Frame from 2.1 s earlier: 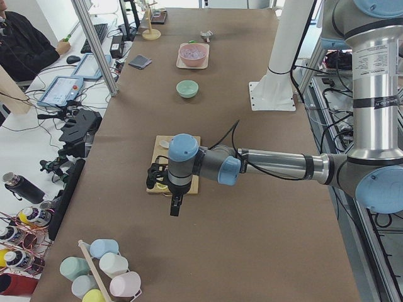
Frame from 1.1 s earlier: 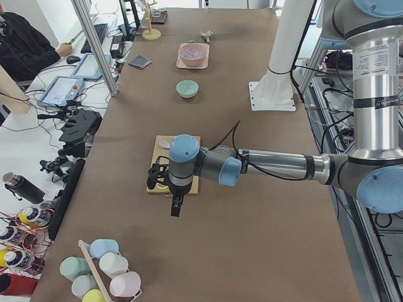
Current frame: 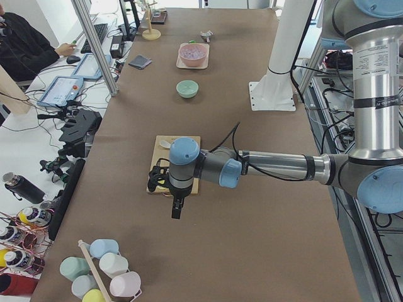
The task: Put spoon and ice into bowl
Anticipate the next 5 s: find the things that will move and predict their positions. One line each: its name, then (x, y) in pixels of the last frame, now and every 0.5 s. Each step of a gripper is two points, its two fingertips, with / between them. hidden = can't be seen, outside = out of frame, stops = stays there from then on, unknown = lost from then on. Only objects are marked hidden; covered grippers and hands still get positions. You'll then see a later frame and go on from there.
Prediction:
white spoon: (172, 147) (172, 147) (172, 147) (172, 147) (172, 147) (172, 147) (172, 147) (172, 147) (172, 146) (172, 144) (167, 132)
robot's left gripper: (177, 215)/(181, 195) (177, 216)/(181, 195) (176, 215)/(181, 194) (172, 210)/(178, 189) (148, 174)/(158, 157) (151, 143)/(160, 128) (163, 142)/(171, 129) (169, 151)/(176, 140) (174, 152)/(179, 144) (177, 150)/(180, 145) (179, 145)/(180, 143)
robot's right gripper: (208, 6)/(208, 0) (208, 6)/(208, 0) (207, 6)/(208, 0) (207, 6)/(207, 0) (197, 5)/(196, 1) (188, 12)/(186, 7) (186, 13)/(184, 9) stops

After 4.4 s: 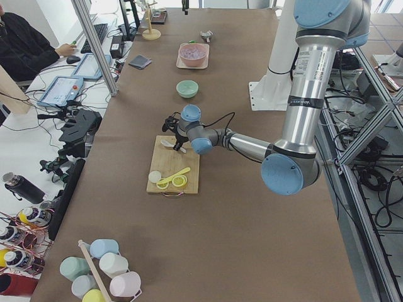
white spoon: (173, 146) (168, 134) (163, 122) (160, 113) (158, 108) (158, 109) stops
robot's left gripper: (176, 150)/(180, 145) (179, 146)/(181, 144) (172, 131)/(173, 128) (166, 111)/(167, 108) (166, 111)/(166, 108) (166, 112)/(167, 110) stops
robot's right gripper: (187, 15)/(185, 12) (187, 15)/(185, 12) (184, 17)/(182, 13) (192, 34)/(189, 29) (195, 48)/(190, 43) (194, 52)/(187, 47) (195, 54)/(187, 50) (195, 55)/(187, 53) (195, 54)/(188, 51) (195, 55)/(190, 52) (197, 57)/(192, 55)

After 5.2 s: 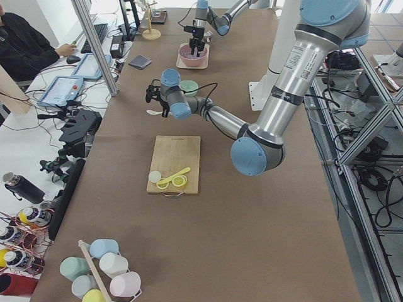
white spoon: (159, 113) (159, 113) (159, 113) (158, 112) (160, 110) (171, 99) (181, 88) (189, 83) (191, 86) (193, 89) (192, 89)
clear ice cube: (196, 55) (196, 55) (196, 55) (197, 53) (197, 51) (193, 48) (189, 45) (187, 43) hidden hidden hidden
robot's left gripper: (166, 115)/(166, 112) (166, 115)/(166, 112) (166, 115)/(166, 113) (165, 115)/(166, 113) (165, 112)/(166, 110) (171, 98)/(172, 95) (190, 85)/(190, 83) (193, 82)/(193, 80) (189, 87)/(190, 78) (174, 94)/(178, 82) (168, 100)/(172, 88)
robot's right gripper: (198, 57)/(192, 55) (198, 58)/(194, 56) (198, 58)/(194, 56) (197, 58)/(195, 57) (198, 52)/(196, 51) (193, 46)/(192, 45) (189, 44)/(188, 43) (187, 45)/(186, 44) (187, 48)/(186, 47) (185, 64)/(184, 63) (184, 80)/(182, 78)

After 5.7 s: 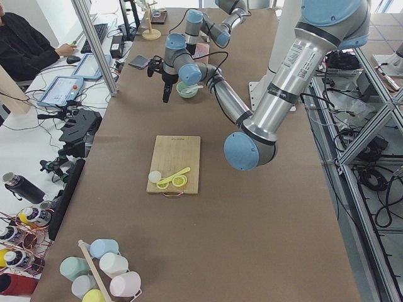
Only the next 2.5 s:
robot's left gripper: (165, 102)/(168, 89) (147, 113)/(150, 98) (138, 156)/(146, 138) (158, 204)/(164, 183) (160, 209)/(164, 187) (162, 211)/(165, 189)
robot's right gripper: (185, 76)/(182, 70) (179, 40)/(177, 34) (185, 11)/(182, 4) (197, 3)/outside (201, 4)/outside (202, 4)/outside

